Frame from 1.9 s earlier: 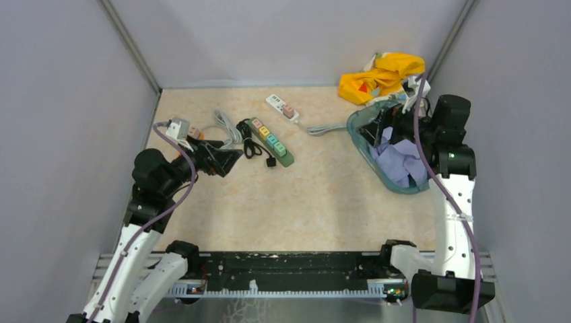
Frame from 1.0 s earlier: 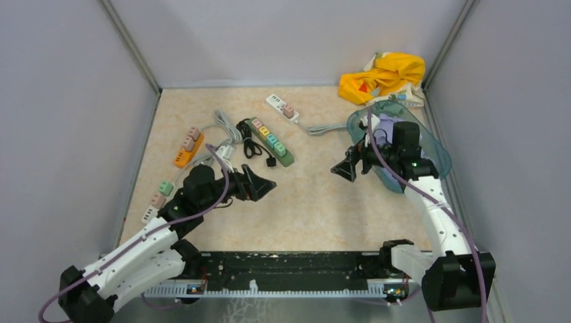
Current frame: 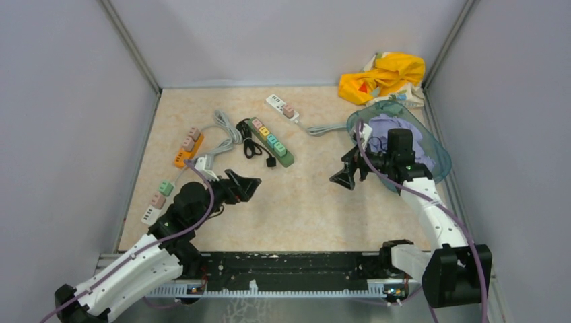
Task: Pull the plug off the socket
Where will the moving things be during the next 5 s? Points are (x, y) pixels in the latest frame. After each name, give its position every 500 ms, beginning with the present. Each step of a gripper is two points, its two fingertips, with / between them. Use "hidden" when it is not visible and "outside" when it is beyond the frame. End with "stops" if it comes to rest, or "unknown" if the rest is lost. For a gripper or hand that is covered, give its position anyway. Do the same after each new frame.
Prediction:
green power strip with coloured plugs: (271, 142) (271, 142) (271, 142) (271, 142) (271, 142) (270, 142) (298, 152) (314, 187) (309, 204) (299, 204) (299, 204)
robot's left gripper: (242, 180)/(260, 179) (244, 184)/(262, 184) (245, 187)/(264, 187) (244, 182)/(263, 181) (240, 180)/(261, 178) (240, 181)/(260, 179) (240, 180)/(260, 179) (249, 178)/(266, 182) (256, 182)/(271, 192) (255, 186)/(270, 198) (269, 180)/(281, 201)
robot's right gripper: (330, 178)/(341, 159) (322, 184)/(332, 164) (306, 179)/(316, 157) (294, 171)/(308, 151) (282, 163)/(297, 150) (282, 159)/(289, 152) (312, 168)/(320, 160) (347, 210)/(350, 198) (341, 213)/(340, 201) (324, 210)/(320, 186) (322, 205)/(320, 178)

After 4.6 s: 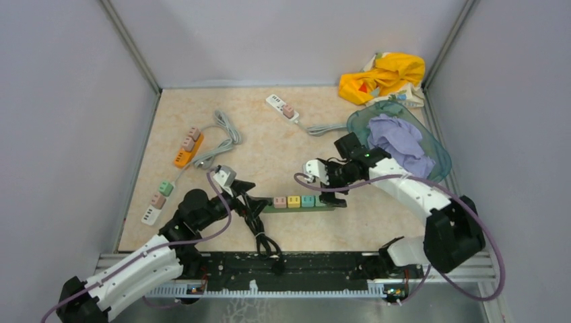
robot's left gripper: (256, 184)/(271, 198) (276, 181)/(287, 202) (276, 184)/(285, 207) (276, 187)/(285, 210) (277, 195)/(282, 220) (284, 188)/(287, 212) (284, 195)/(285, 213) (287, 200)/(289, 212) (291, 204)/(293, 216) (289, 203)/(295, 221) (282, 200)/(290, 224)

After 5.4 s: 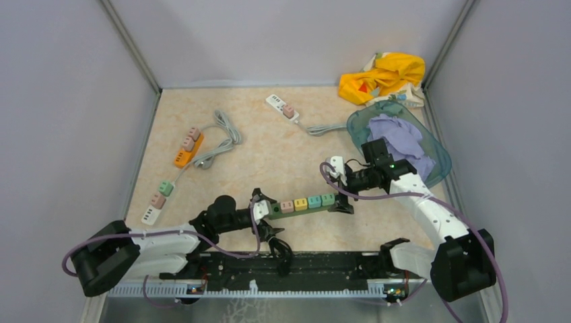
robot's left gripper: (278, 203)/(284, 228) (283, 200)/(289, 223) (287, 193)/(291, 213) (288, 202)/(290, 219) (286, 205)/(288, 217) (283, 208)/(286, 219) (283, 208)/(286, 220) (283, 208)/(286, 220) (283, 208)/(286, 220) (288, 204)/(291, 220) (290, 205)/(292, 217)
robot's right gripper: (328, 209)/(327, 183) (329, 210)/(327, 183) (329, 211)/(328, 184) (329, 211)/(328, 184) (328, 209)/(328, 182) (327, 202)/(324, 175) (328, 202)/(325, 178) (322, 209)/(317, 192) (321, 205)/(319, 198) stops

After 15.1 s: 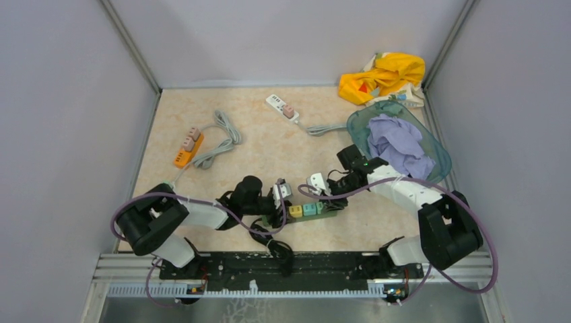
robot's left gripper: (292, 205)/(296, 220) (293, 192)/(300, 217) (296, 195)/(302, 219) (304, 198)/(308, 222) (305, 201)/(308, 222) (292, 202)/(296, 224) (291, 207)/(294, 225) (291, 206)/(295, 223) stops

